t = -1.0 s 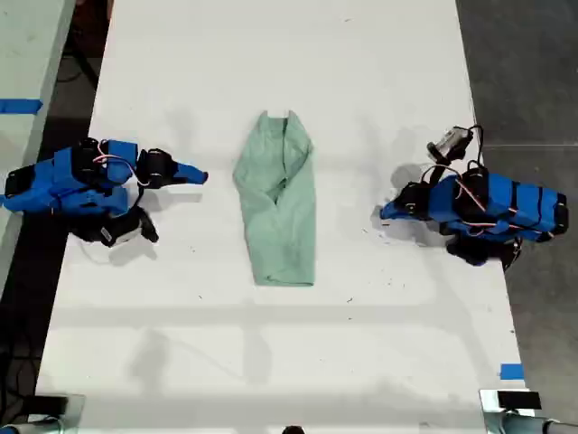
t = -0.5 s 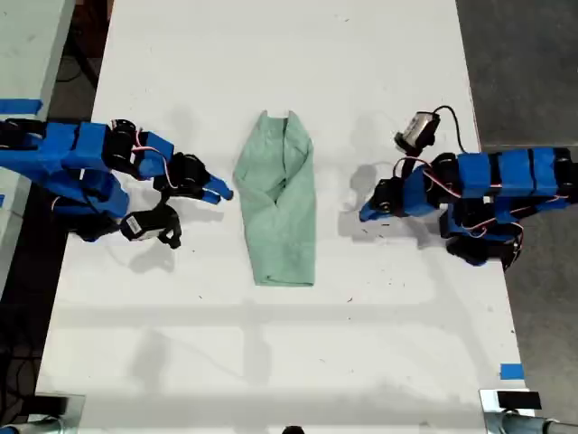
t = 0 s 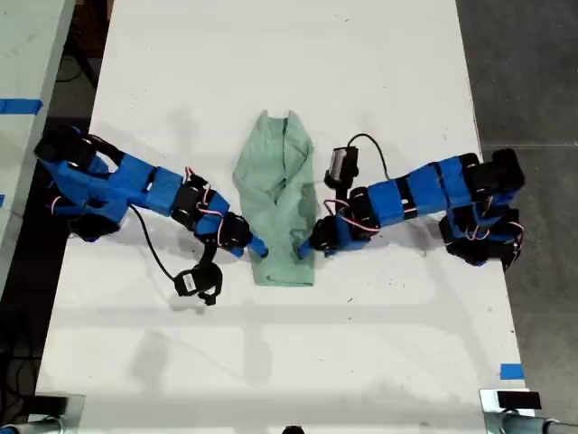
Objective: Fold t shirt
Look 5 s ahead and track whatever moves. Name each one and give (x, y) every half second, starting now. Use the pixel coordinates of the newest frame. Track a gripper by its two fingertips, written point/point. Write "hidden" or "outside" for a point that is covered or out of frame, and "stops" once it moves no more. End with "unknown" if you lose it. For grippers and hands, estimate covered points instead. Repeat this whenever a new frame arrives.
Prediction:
light green t-shirt: (278, 199) (279, 200) (278, 186) (279, 178) stops
robot's left gripper: (248, 255)/(262, 255) (264, 270)/(267, 270) (259, 245)/(260, 245) (243, 139)/(257, 134) (209, 114)/(209, 114) (206, 199)/(206, 199) (200, 208)/(201, 208) (190, 231)/(196, 229) stops
robot's right gripper: (318, 249)/(336, 251) (307, 266)/(308, 266) (296, 230)/(297, 231) (319, 135)/(336, 145) (370, 139)/(372, 140) (371, 218)/(371, 218) (380, 222)/(380, 222) (382, 231)/(389, 232) stops

